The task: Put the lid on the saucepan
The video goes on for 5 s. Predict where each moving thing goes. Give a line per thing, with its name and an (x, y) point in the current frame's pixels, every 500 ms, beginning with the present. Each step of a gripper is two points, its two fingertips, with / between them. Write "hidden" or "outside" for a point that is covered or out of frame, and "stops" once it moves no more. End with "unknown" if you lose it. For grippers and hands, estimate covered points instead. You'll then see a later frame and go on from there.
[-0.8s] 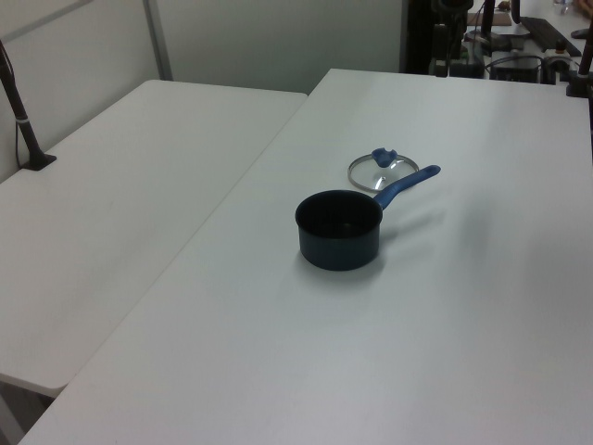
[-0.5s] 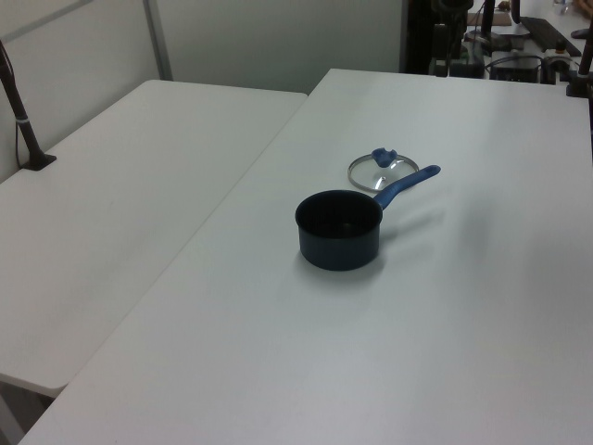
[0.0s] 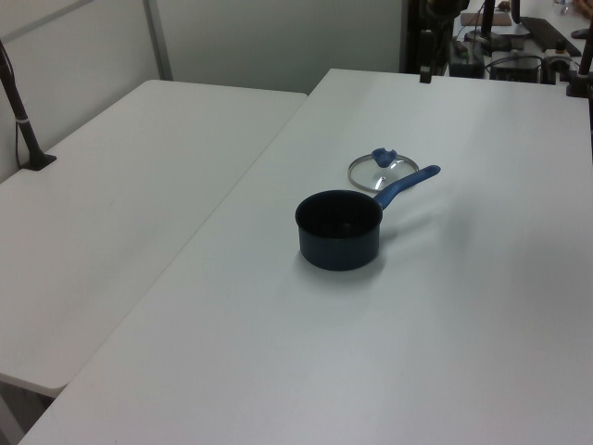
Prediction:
glass lid with blue knob: (384, 172) (384, 172) (384, 172) (384, 172) (383, 170) (384, 154) (401, 121) (373, 142) (353, 181) (344, 205) (340, 211)
gripper: (438, 68)/(425, 84) (403, 106)/(388, 123) (388, 133)/(374, 152) (387, 147)/(377, 165) (386, 153)/(378, 166) (386, 137)/(378, 150) (406, 100)/(398, 112) (375, 122)/(367, 136) (355, 159)/(348, 176) (343, 184)/(336, 203) (339, 190)/(330, 211)

